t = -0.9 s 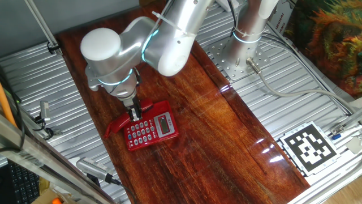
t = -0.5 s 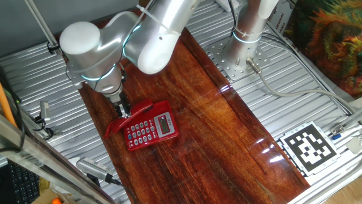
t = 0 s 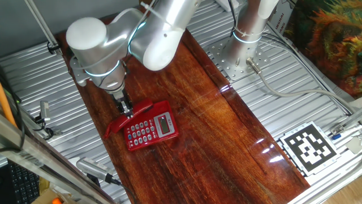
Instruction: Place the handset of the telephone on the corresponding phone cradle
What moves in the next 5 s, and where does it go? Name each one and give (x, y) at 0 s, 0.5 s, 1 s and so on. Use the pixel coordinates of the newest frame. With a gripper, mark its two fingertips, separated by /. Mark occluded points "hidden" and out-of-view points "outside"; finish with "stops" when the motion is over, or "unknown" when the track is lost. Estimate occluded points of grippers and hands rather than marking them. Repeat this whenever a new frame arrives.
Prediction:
red telephone handset: (131, 116) (131, 116) (131, 116) (131, 115) (132, 113) (137, 108) (140, 109) (141, 111) (142, 111) (145, 112) (145, 112)
robot gripper: (130, 118)/(128, 112) (136, 122)/(129, 111) (135, 121)/(130, 112) (135, 120)/(131, 113) (135, 118)/(131, 111) (138, 113)/(135, 106) (141, 113)/(139, 106) (142, 116)/(140, 108) (143, 116)/(141, 108) (146, 117)/(144, 110) (147, 117)/(145, 110)

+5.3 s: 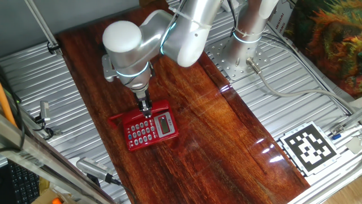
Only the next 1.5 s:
robot gripper: (148, 117)/(146, 110) (148, 118)/(144, 106) (144, 105)/(140, 93) (136, 82)/(132, 70)

